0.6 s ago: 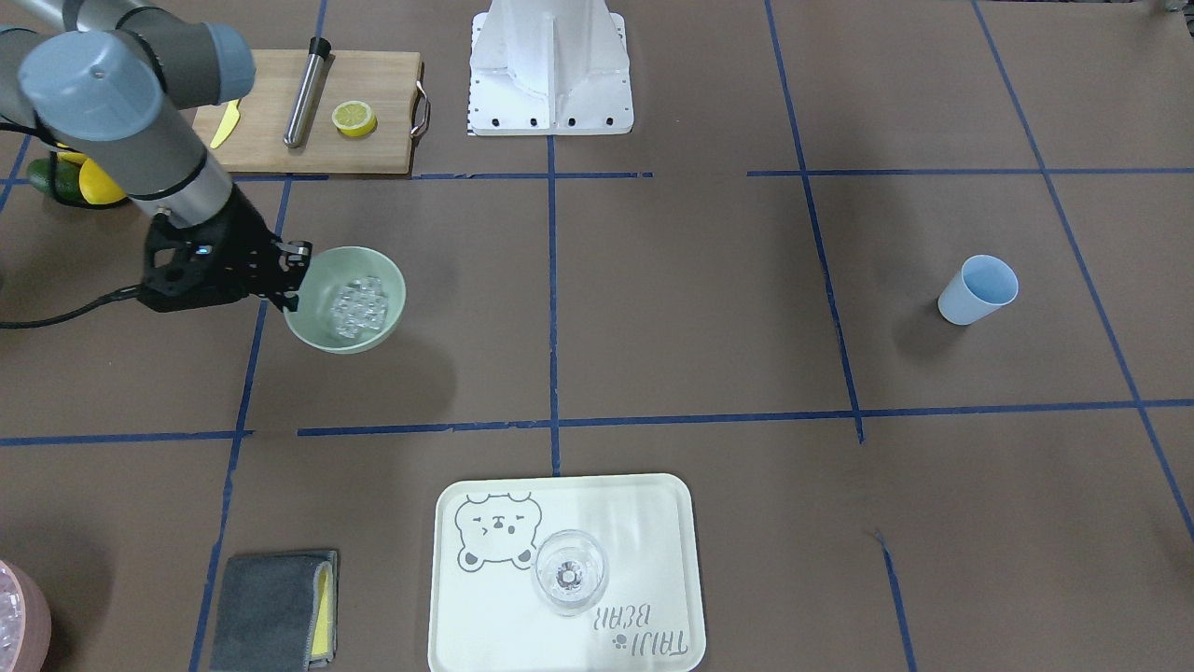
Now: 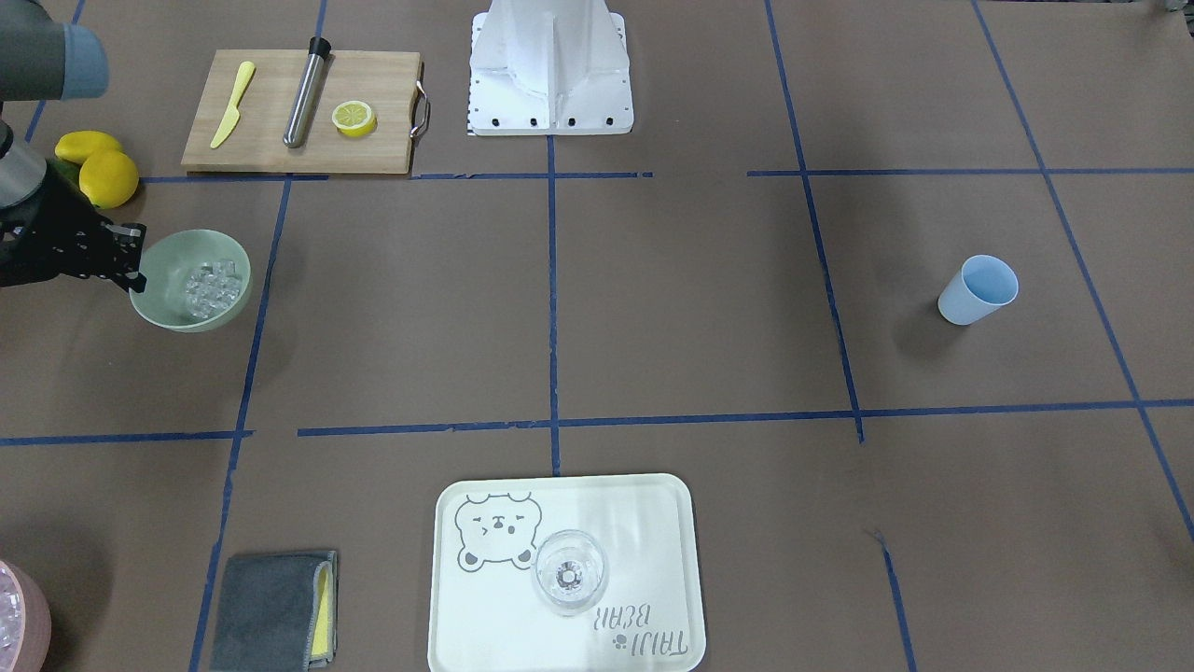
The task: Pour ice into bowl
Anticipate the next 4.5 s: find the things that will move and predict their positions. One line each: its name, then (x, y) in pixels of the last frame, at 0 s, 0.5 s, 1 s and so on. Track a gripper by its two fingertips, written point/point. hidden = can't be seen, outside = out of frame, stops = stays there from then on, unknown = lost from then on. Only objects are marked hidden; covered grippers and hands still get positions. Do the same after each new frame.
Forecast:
green bowl with ice: (190, 280) (170, 284) (150, 289) (138, 291) stops
robot's right gripper: (144, 290)/(141, 290) (97, 297)/(94, 298) (95, 303)/(82, 306) (30, 302)/outside outside outside outside outside outside outside

